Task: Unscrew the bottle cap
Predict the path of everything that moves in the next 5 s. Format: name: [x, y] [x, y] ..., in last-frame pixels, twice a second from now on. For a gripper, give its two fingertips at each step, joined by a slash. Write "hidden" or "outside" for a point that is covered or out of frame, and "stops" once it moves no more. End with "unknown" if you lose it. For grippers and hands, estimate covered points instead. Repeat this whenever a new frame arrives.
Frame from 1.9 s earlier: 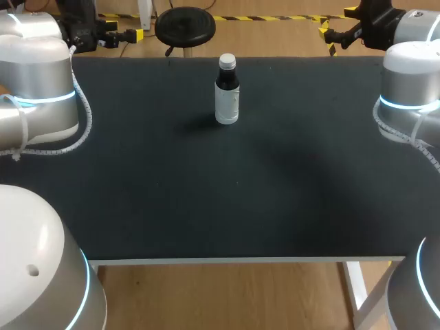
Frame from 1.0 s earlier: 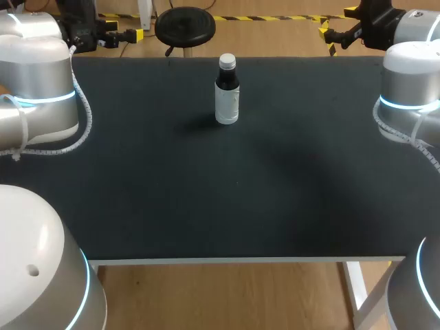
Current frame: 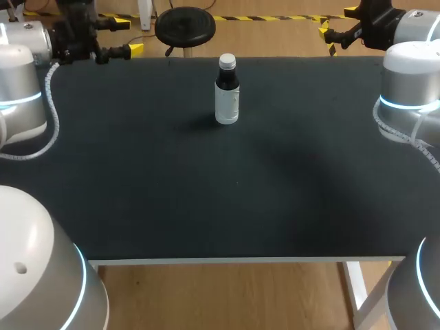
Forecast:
robot's left gripper: [131, 24]/[142, 45] [136, 28]/[147, 48] [159, 38]/[163, 60] [185, 47]/[187, 68] [203, 57]/[203, 77] [216, 58]/[214, 78] [225, 59]/[221, 79] [233, 60]/[228, 80] [236, 61]/[231, 80] [237, 61]/[231, 80] [237, 63]/[233, 76]

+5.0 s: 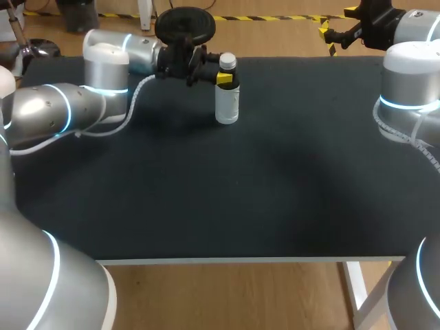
robot's right gripper: [319, 30]/[341, 13] [319, 30]/[341, 13] [319, 30]/[341, 13] [319, 30]/[341, 13] [319, 30]/[341, 13] [311, 33]/[331, 15] [302, 42]/[311, 23] [304, 46]/[308, 25] [304, 47]/[307, 26] [279, 59]/[282, 38] [253, 65]/[259, 44]

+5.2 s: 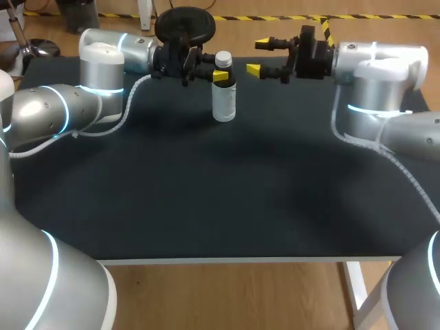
white bottle cap: [223, 58] [223, 58] [223, 58] [223, 58] [223, 58] [223, 58] [223, 58] [223, 58] [223, 58] [222, 56] [225, 48]
robot's right gripper: [246, 66]/[253, 45] [232, 64]/[238, 45] [226, 65]/[232, 47] [220, 65]/[226, 46] [216, 65]/[222, 46] [214, 66]/[220, 47] [214, 66]/[219, 47] [215, 61]/[217, 53] [215, 61]/[216, 53] [217, 60]/[214, 52] [218, 54]/[213, 46]

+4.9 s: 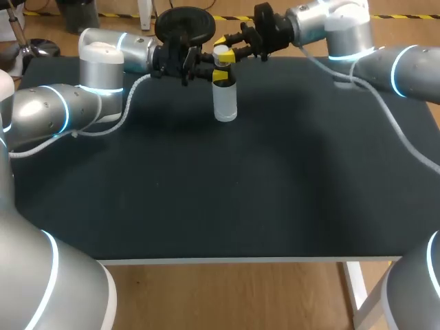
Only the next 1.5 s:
white bottle cap: [221, 52] [242, 34] [277, 52] [281, 86]
robot's right gripper: [217, 58]/[212, 50] [239, 41]/[233, 32] [273, 57]/[268, 51] [278, 92]/[275, 87]

